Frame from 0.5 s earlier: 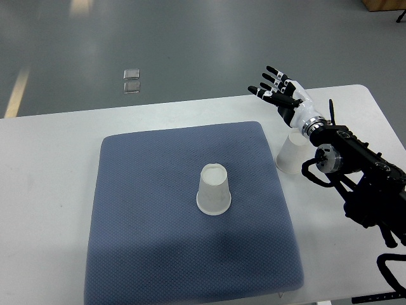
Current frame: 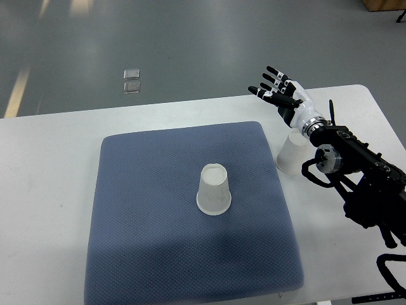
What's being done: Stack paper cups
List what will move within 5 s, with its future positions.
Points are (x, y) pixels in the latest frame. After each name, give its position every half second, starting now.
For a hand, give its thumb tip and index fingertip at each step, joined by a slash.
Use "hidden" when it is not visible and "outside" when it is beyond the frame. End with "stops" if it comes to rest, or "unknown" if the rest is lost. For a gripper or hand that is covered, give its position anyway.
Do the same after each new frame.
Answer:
white paper cup: (293, 152) (293, 152) (293, 152) (293, 152) (293, 152) (293, 152) (293, 152) (293, 152) (293, 153) (280, 123) (238, 104)
five-fingered robot hand: (249, 88)/(261, 84) (264, 95)/(269, 76) (280, 101)/(278, 69) (296, 108)/(286, 62) (298, 131)/(280, 91) (301, 155)/(273, 121) (304, 155)/(278, 125) (306, 153)/(283, 128) (301, 151)/(283, 133) (289, 120)/(271, 103) (253, 99)/(228, 81)

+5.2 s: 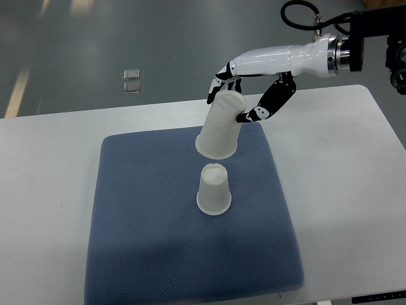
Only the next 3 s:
white paper cup: (221, 126) (216, 141) (211, 156) (214, 158) (214, 166) (214, 183) (214, 187)
five-fingered robot hand: (237, 119)/(208, 102) (231, 134)/(202, 119) (224, 150)/(196, 137) (227, 152)/(199, 139) (228, 161)/(200, 149) (237, 162)/(191, 135) (240, 99)/(227, 57)

